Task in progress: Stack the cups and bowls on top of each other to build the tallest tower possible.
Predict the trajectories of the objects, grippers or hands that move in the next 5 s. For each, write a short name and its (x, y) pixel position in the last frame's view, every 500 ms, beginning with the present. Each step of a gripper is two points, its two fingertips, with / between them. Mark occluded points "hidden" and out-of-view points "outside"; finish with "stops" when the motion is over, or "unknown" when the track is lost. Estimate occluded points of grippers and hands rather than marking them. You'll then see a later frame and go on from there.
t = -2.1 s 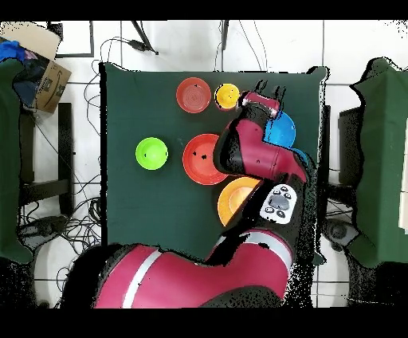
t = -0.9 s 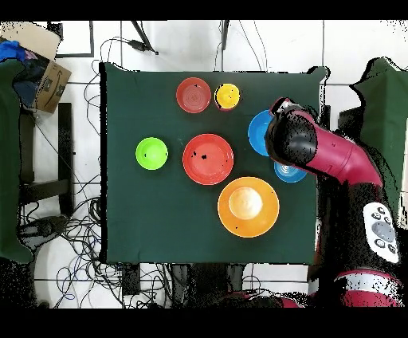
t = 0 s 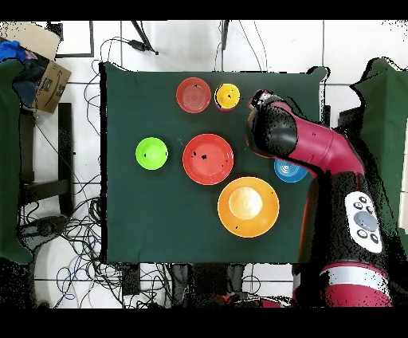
gripper: (268, 92)/(280, 100) (257, 93)/(269, 101) (256, 94)/(268, 101) (249, 100)/(261, 106) (235, 100)/(248, 106) (225, 98)/(238, 105) (217, 96)/(230, 103) (202, 96)/(215, 102) (193, 95)/(207, 101) (194, 94)/(207, 100) (187, 96)/(200, 102)

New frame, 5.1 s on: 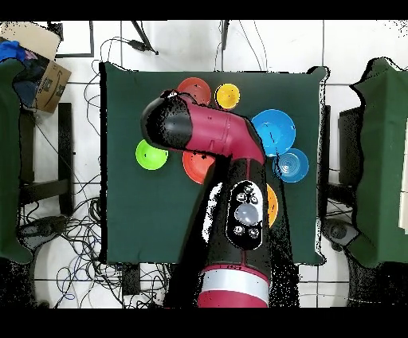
green bowl: (152, 153) (152, 153) (152, 153) (152, 153) hidden (152, 153) (152, 153) (152, 153) (152, 156) (156, 166) (158, 164)
gripper: (183, 97)/(196, 103) (172, 109)/(184, 116) (170, 124)/(181, 132) (161, 135)/(171, 143) (154, 143)/(164, 150) (154, 151)/(164, 159) (155, 156)/(164, 163) (155, 159)/(165, 166) (158, 166)/(167, 173) (161, 167)/(170, 174) (162, 164)/(171, 171)

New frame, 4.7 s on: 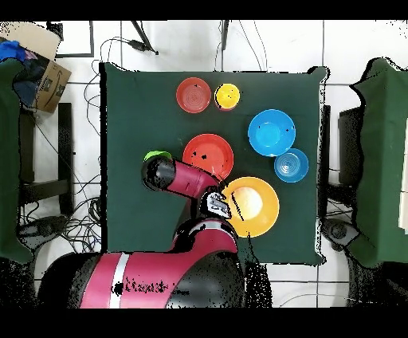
green bowl: (158, 166) (158, 162) (157, 160) (157, 160) (154, 158) (146, 156) (142, 154) (145, 149) (162, 134) (180, 119) (208, 111)
gripper: (162, 165)/(171, 172) (163, 162)/(172, 169) (162, 158)/(171, 165) (162, 157)/(171, 164) (159, 156)/(168, 163) (151, 156)/(158, 162) (153, 159)/(153, 159) (157, 155)/(157, 155) (175, 139)/(175, 139) (194, 125)/(194, 125) (222, 119)/(222, 119)

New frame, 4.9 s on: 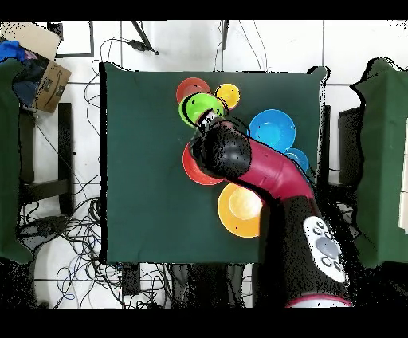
green bowl: (201, 110) (239, 112) (255, 105) (256, 88) (257, 74) (260, 65) (250, 66) (242, 69) stops
gripper: (216, 119)/(216, 119) (254, 120)/(254, 120) (272, 113)/(272, 113) (272, 95)/(272, 95) (272, 79)/(272, 79) (276, 71)/(276, 71) (269, 69)/(269, 69) (259, 73)/(259, 73) stops

